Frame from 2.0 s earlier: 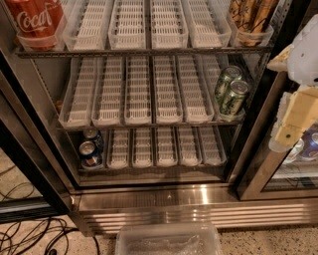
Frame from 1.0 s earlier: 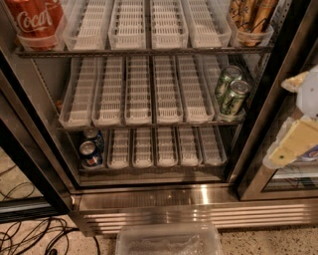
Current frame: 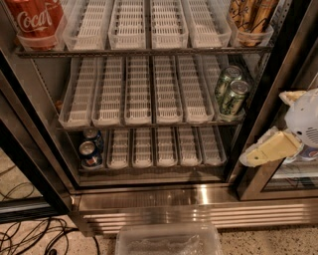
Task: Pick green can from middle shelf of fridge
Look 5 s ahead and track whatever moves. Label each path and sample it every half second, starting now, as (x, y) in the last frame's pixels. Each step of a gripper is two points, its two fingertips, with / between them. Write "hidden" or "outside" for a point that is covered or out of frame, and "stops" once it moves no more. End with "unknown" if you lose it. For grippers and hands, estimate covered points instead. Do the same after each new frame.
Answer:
robot gripper: (241, 160)/(280, 95) (233, 160)/(277, 99) (220, 158)/(272, 106) (216, 150)/(276, 107) (212, 142)/(277, 107) (207, 140)/(271, 109) (209, 139)/(272, 109) (218, 130)/(262, 110) (226, 121)/(252, 111) (221, 119)/(250, 108) (218, 119)/(253, 107)

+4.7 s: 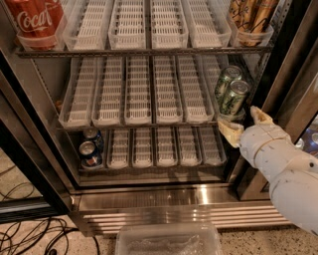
robot gripper: (219, 119)/(252, 108) (217, 119)/(254, 106) (215, 118)/(252, 105) (213, 118)/(250, 105) (213, 118)/(249, 106) (215, 110)/(249, 101) (217, 105)/(249, 96) (218, 101)/(249, 94) stops

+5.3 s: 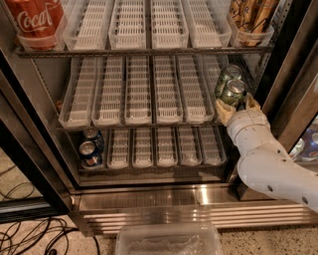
green soda can: (232, 97) (231, 97) (231, 97) (232, 95) (233, 93) (234, 93) (233, 99) (228, 103) (213, 115) (196, 129) (190, 139)
green soda can: (227, 83) (227, 83) (227, 83) (228, 83) hidden hidden hidden (234, 98) stops
robot gripper: (218, 101)/(248, 94) (217, 101)/(247, 94) (218, 100)/(247, 93) (219, 97)/(248, 91) (220, 93)/(250, 89) (221, 92)/(252, 89) (221, 97)/(250, 92) (216, 101)/(245, 95) (201, 113)/(229, 104) (184, 127)/(209, 117) (178, 138)/(200, 124)

